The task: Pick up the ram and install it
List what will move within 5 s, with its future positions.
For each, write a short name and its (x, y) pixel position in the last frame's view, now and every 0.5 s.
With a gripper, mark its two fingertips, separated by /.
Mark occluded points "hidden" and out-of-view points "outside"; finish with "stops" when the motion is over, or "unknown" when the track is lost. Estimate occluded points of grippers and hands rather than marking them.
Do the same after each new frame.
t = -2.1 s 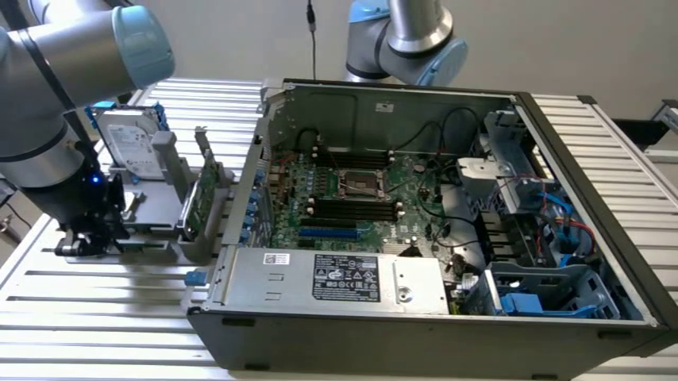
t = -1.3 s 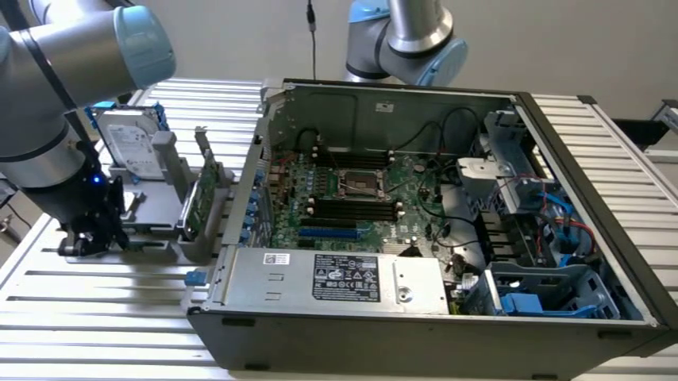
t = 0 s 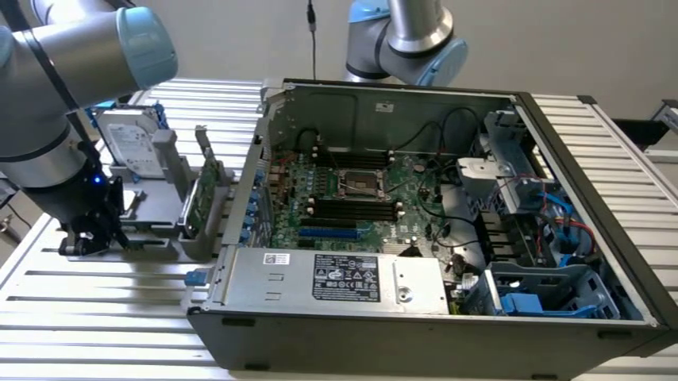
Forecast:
green RAM stick: (123, 246) (123, 246) (123, 246) (123, 246) (123, 245) (122, 244) (121, 241) (119, 238) (117, 234) (114, 230) (111, 226)
gripper: (118, 247)/(117, 249) (119, 247)/(118, 249) (120, 247)/(119, 249) (119, 247)/(118, 249) (119, 247)/(118, 249) (118, 246)/(117, 248) (117, 244)/(116, 247) (116, 242)/(115, 244) (115, 239)/(114, 241) (112, 235)/(111, 237) (108, 228)/(107, 231)

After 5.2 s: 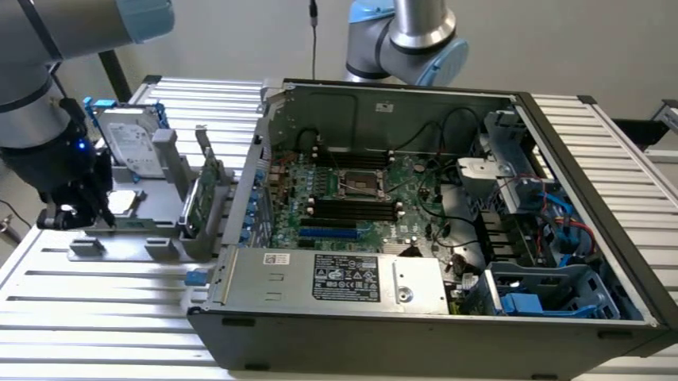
green RAM stick: (110, 224) (107, 215) (104, 205) (102, 193) (101, 182) (101, 171) (105, 167) (117, 166) (130, 166) (143, 163) (156, 160)
gripper: (106, 225)/(105, 227) (102, 215)/(101, 217) (102, 204)/(100, 207) (103, 193)/(101, 195) (104, 181)/(102, 183) (103, 170)/(102, 172) (106, 164)/(104, 166) (120, 163)/(119, 165) (135, 163)/(134, 165) (147, 160)/(146, 163) (158, 156)/(158, 158)

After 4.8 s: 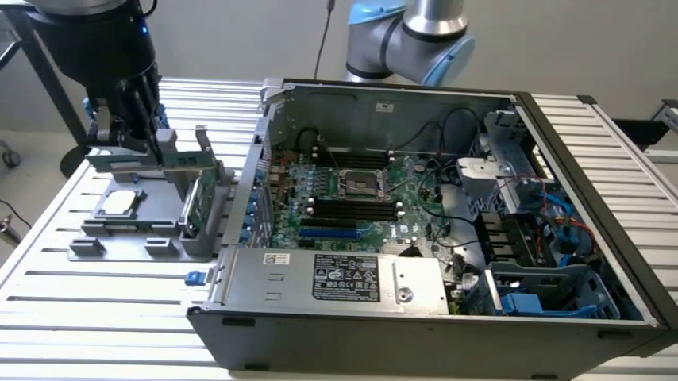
green RAM stick: (150, 162) (164, 157) (180, 155) (200, 155) (220, 155) (240, 156) (261, 156) (282, 156) (301, 157) (320, 156) (328, 150)
gripper: (154, 158)/(153, 160) (166, 153)/(165, 155) (183, 150)/(182, 152) (203, 150)/(203, 152) (223, 151)/(223, 153) (243, 151)/(243, 153) (263, 152)/(263, 154) (283, 152)/(283, 154) (302, 153)/(302, 155) (321, 153)/(321, 155) (329, 148)/(330, 150)

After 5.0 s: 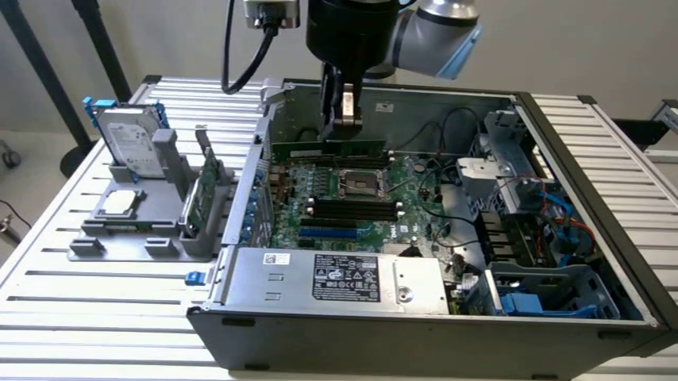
green RAM stick: (328, 150) (333, 147) (338, 144) (342, 141) (344, 137) (345, 131) (345, 125) (348, 126) (351, 127) (353, 129) (356, 132)
gripper: (329, 148)/(330, 150) (334, 143)/(334, 145) (339, 141)/(340, 143) (344, 140)/(345, 142) (346, 136)/(346, 137) (346, 129)/(347, 131) (347, 124)/(347, 126) (350, 124)/(350, 126) (351, 126)/(351, 127) (353, 127)/(353, 129) (358, 128)/(358, 130)

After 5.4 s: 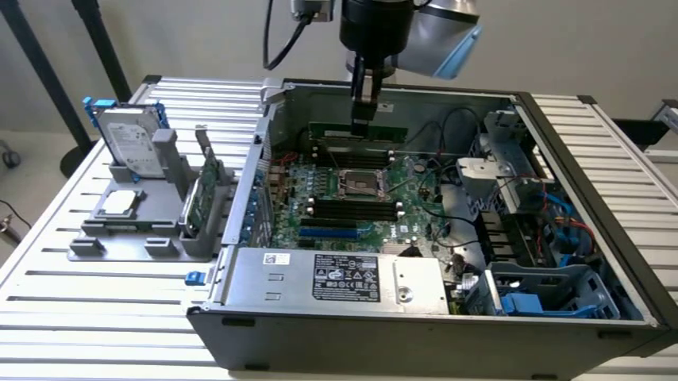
green RAM stick: (358, 133) (359, 139) (359, 144) (360, 149) (360, 151) (360, 151) (360, 151) (360, 154) (359, 158) (359, 163) (359, 169)
gripper: (359, 131)/(359, 132) (360, 136)/(360, 137) (361, 141)/(361, 143) (362, 147)/(362, 149) (362, 151)/(362, 153) (362, 151)/(362, 153) (362, 151)/(362, 153) (362, 152)/(362, 153) (361, 156)/(361, 158) (360, 161)/(360, 163) (360, 168)/(360, 170)

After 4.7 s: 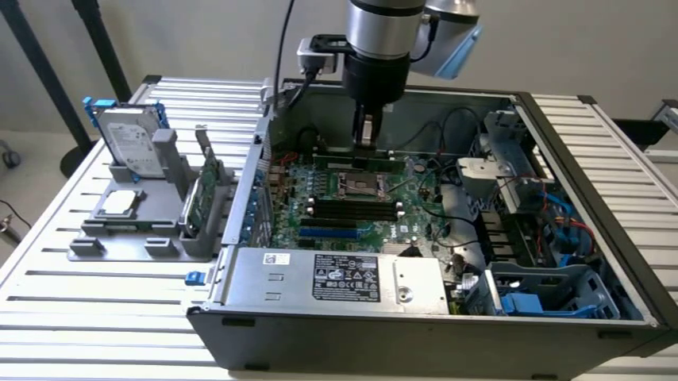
green RAM stick: (359, 165) (359, 171) (358, 178) (358, 184) (357, 188) (356, 192) (356, 194) (355, 196) stops
gripper: (360, 164)/(360, 166) (360, 171)/(360, 172) (359, 177)/(359, 179) (359, 183)/(359, 185) (358, 188)/(358, 189) (358, 192)/(358, 194) (357, 195)/(356, 197) (356, 197)/(356, 198) (357, 198)/(356, 200) stops

